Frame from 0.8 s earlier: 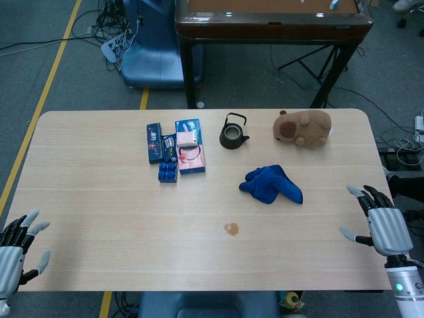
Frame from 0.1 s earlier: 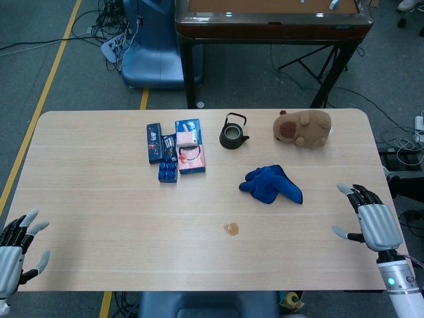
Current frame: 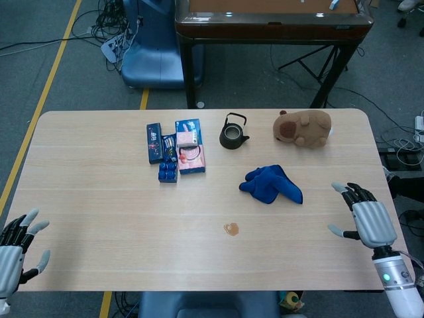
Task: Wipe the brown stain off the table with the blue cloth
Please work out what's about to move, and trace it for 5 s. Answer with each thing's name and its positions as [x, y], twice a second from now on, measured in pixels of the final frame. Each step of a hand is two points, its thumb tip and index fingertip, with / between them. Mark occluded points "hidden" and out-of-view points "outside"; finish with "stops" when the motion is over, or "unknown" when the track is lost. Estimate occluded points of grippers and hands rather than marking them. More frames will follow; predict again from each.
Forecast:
blue cloth: [271, 184] [271, 184] [271, 184] [266, 187] [247, 199] [228, 223] [228, 238] [235, 231] [238, 231] [234, 242] [240, 231]
left robot hand: [48, 251]/[48, 223] [42, 252]/[41, 224] [38, 253]/[36, 224] [36, 253]/[34, 224] [34, 254]/[32, 225] stops
right robot hand: [329, 226]/[333, 184] [300, 210]/[299, 173] [281, 198]/[277, 165] [268, 192]/[265, 169] [248, 199]/[244, 184] [233, 222]/[227, 207] [234, 234]/[226, 222] [241, 224]/[234, 213] [240, 226]/[233, 215] [234, 240]/[227, 228] [244, 224]/[238, 213]

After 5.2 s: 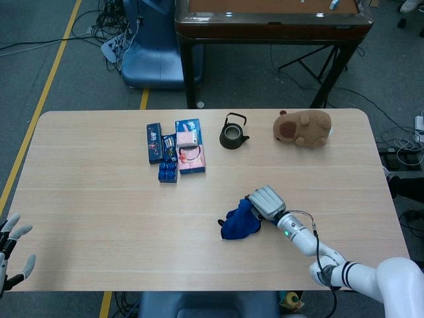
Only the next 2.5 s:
blue cloth: [246, 221] [253, 187] [259, 180] [256, 191] stops
left robot hand: [34, 255]/[31, 227] [32, 255]/[30, 227] [33, 255]/[30, 227] [34, 255]/[31, 226] [37, 253]/[35, 224] [41, 252]/[40, 223]
right robot hand: [252, 210]/[246, 199] [260, 184]/[257, 169] [261, 182]/[256, 157] [270, 195]/[262, 155] [303, 205]/[298, 163] [327, 216]/[328, 172]

